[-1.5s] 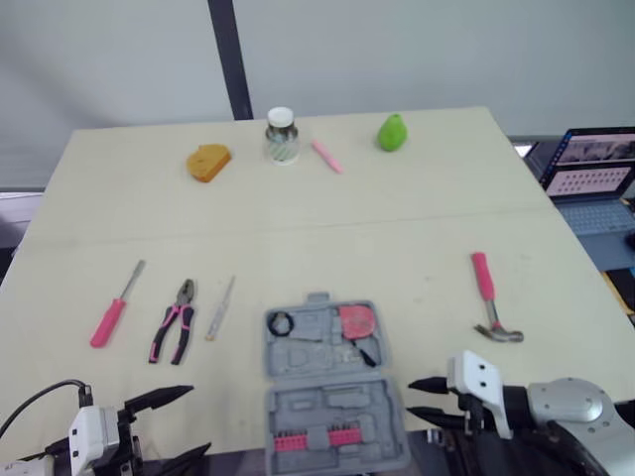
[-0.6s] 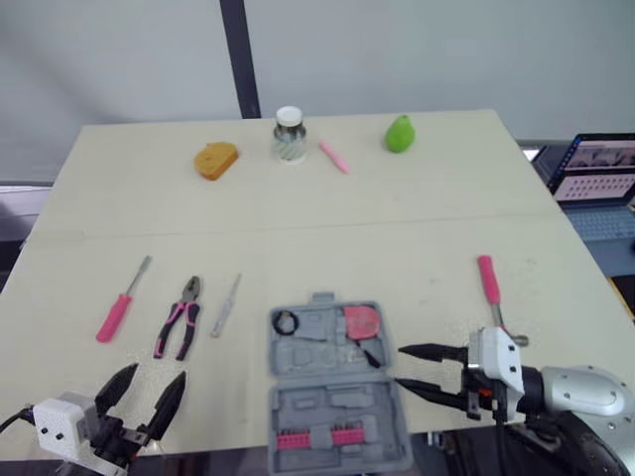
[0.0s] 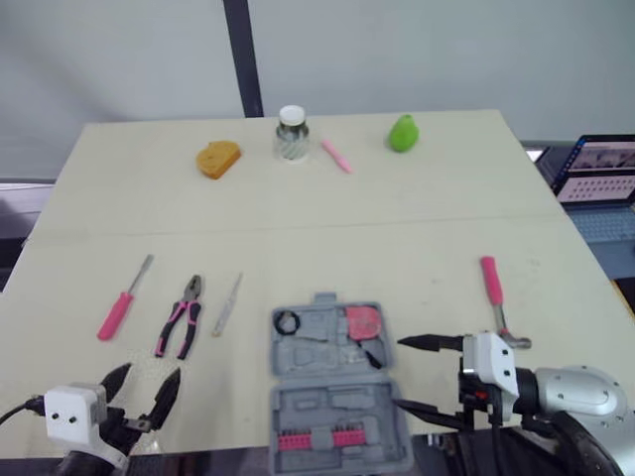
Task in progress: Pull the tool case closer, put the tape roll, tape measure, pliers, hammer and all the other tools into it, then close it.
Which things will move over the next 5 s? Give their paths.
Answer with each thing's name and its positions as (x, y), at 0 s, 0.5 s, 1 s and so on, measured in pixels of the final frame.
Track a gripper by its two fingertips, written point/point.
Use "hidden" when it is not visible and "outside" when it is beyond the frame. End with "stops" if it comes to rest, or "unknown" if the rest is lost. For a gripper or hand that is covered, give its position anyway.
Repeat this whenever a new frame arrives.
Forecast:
pink and black pliers: (183, 316) (180, 318) (178, 319) (176, 320) (176, 320) (183, 321) (212, 322) (241, 324) (279, 331) (308, 334) (319, 331)
left gripper: (131, 363)/(180, 368) (138, 343)/(184, 342) (146, 323)/(189, 317) (154, 317)/(194, 310) (163, 318)/(198, 314) (177, 313)/(198, 310) (211, 313)/(227, 320) (246, 313)/(256, 330) (289, 318)/(294, 341) (317, 319)/(319, 344) (327, 317)/(329, 342)
right gripper: (397, 341)/(391, 400) (402, 339)/(395, 396) (408, 336)/(398, 393) (410, 336)/(399, 393) (411, 337)/(399, 393) (413, 334)/(401, 391) (406, 325)/(395, 382) (400, 316)/(390, 373) (386, 311)/(374, 366) (367, 313)/(355, 366) (354, 314)/(344, 366)

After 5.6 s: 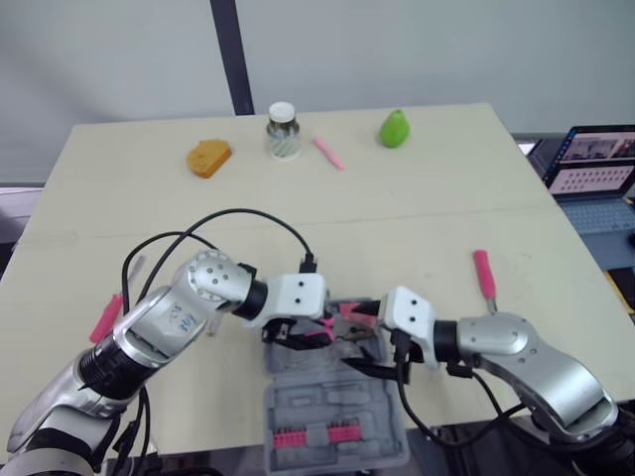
pink and black pliers: (322, 330) (323, 332) (323, 332) (322, 330) (320, 334) (318, 342) (315, 350) (310, 352) (305, 353) stops
left gripper: (332, 315)/(332, 341) (333, 317)/(332, 343) (332, 315)/(331, 348) (311, 291)/(315, 337) (274, 299)/(282, 356) (237, 339)/(245, 403) (199, 378)/(208, 449) (186, 394)/(196, 473) (185, 393)/(197, 474) (179, 386)/(195, 456) (176, 382)/(194, 443)
right gripper: (351, 310)/(341, 359) (344, 318)/(337, 347) (341, 323)/(335, 343) (345, 324)/(339, 344) (346, 326)/(340, 346) (342, 331)/(337, 352) (338, 336)/(334, 357) (332, 336)/(329, 357) (327, 335)/(325, 356) stops

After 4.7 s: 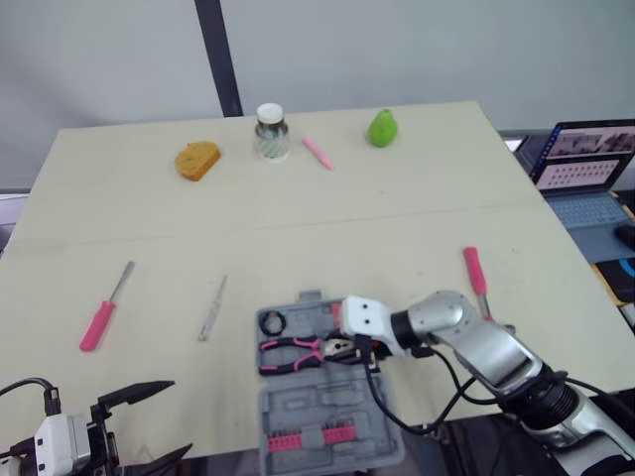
left gripper: (176, 383)/(193, 443) (176, 382)/(194, 443) (179, 380)/(197, 440) (183, 376)/(202, 436) (186, 375)/(204, 434) (187, 374)/(205, 433) (192, 371)/(209, 429) (209, 356)/(225, 414) (226, 341)/(239, 399) (234, 335)/(244, 391) (231, 339)/(240, 395)
right gripper: (326, 336)/(323, 357) (326, 336)/(323, 357) (321, 337)/(320, 356) (314, 339)/(316, 355) (307, 343)/(310, 355) (301, 347)/(303, 356) (304, 348)/(305, 353) (343, 330)/(343, 335) (369, 330)/(369, 333) (378, 330)/(378, 333) (381, 331)/(381, 334)

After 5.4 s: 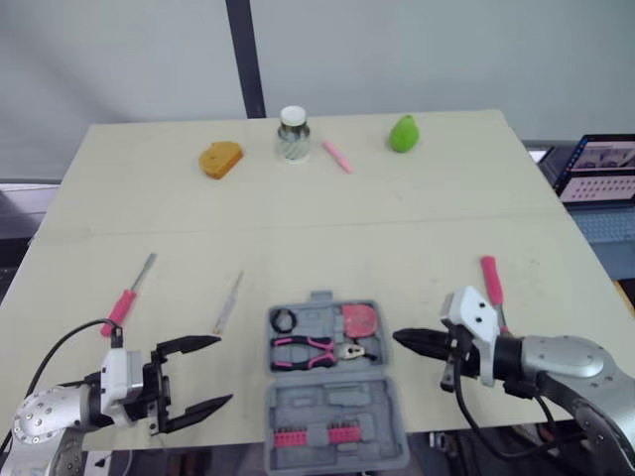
pink and black pliers: (316, 353) (316, 353) (319, 353) (319, 353) (316, 353) (316, 353) (317, 353) (318, 351) (319, 346) (318, 339) (317, 331)
gray tool case: (332, 386) (331, 386) (335, 387) (335, 387) (332, 386) (333, 386) (333, 386) (334, 384) (334, 378) (333, 370) (332, 361)
left gripper: (222, 338)/(234, 395) (195, 339)/(213, 391) (195, 369)/(211, 404) (227, 382)/(229, 385) (249, 382)/(251, 385) (265, 379)/(266, 382) (275, 377)/(276, 380) (277, 376)/(278, 379) (279, 370)/(280, 373) (279, 361)/(280, 364) (279, 353)/(280, 356)
right gripper: (393, 333)/(393, 336) (434, 353)/(421, 385) (437, 361)/(427, 387) (425, 383)/(425, 386) (407, 376)/(407, 379) (397, 373)/(397, 376) (387, 371)/(387, 374) (382, 368)/(382, 370) (381, 362)/(381, 365) (380, 356)/(380, 359) (378, 347)/(378, 350)

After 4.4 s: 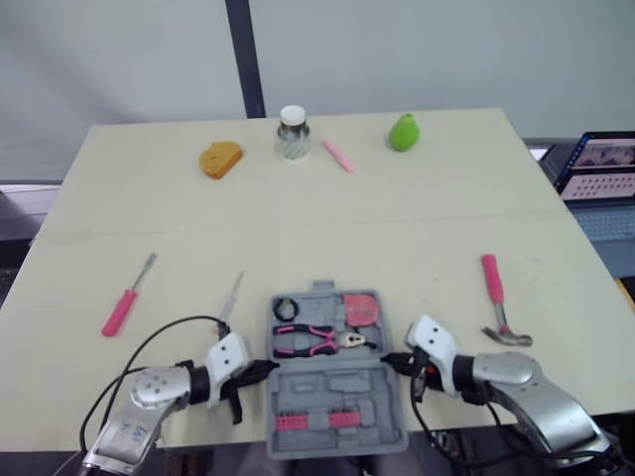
pink and black pliers: (319, 340) (317, 332) (316, 326) (316, 326) (317, 325) (317, 322) (315, 318) (314, 315) (313, 312) stops
gray tool case: (333, 372) (332, 363) (331, 356) (331, 355) (331, 354) (331, 351) (329, 346) (328, 342) (327, 340) stops
left gripper: (279, 363)/(280, 366) (279, 355)/(280, 358) (279, 348)/(280, 351) (278, 347)/(279, 350) (278, 346)/(279, 349) (279, 343)/(280, 346) (277, 339)/(278, 342) (275, 335)/(276, 338) (272, 332)/(273, 335) stops
right gripper: (380, 358)/(380, 361) (378, 349)/(378, 352) (377, 342)/(377, 345) (377, 341)/(377, 344) (377, 340)/(377, 343) (377, 337)/(377, 340) (375, 332)/(375, 335) (373, 328)/(373, 331) (372, 326)/(372, 329) stops

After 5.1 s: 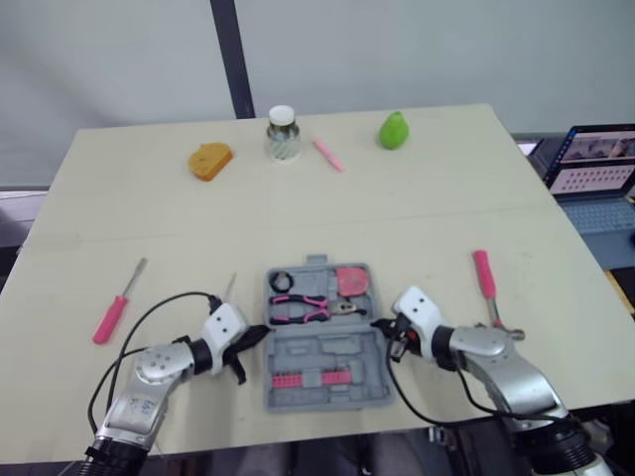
left gripper: (270, 328)/(271, 331) (270, 327)/(271, 330) (270, 327)/(271, 330) (269, 329)/(270, 332) (257, 328)/(258, 331) (220, 335)/(229, 350) (188, 358)/(209, 395) (188, 364)/(212, 405) (196, 355)/(220, 395) (200, 348)/(225, 387) (200, 346)/(227, 383)
right gripper: (370, 322)/(370, 325) (370, 322)/(370, 325) (370, 322)/(370, 325) (370, 323)/(370, 326) (388, 323)/(388, 326) (423, 334)/(419, 349) (437, 354)/(424, 392) (438, 357)/(425, 400) (435, 355)/(423, 395) (433, 352)/(422, 392) (432, 347)/(421, 390)

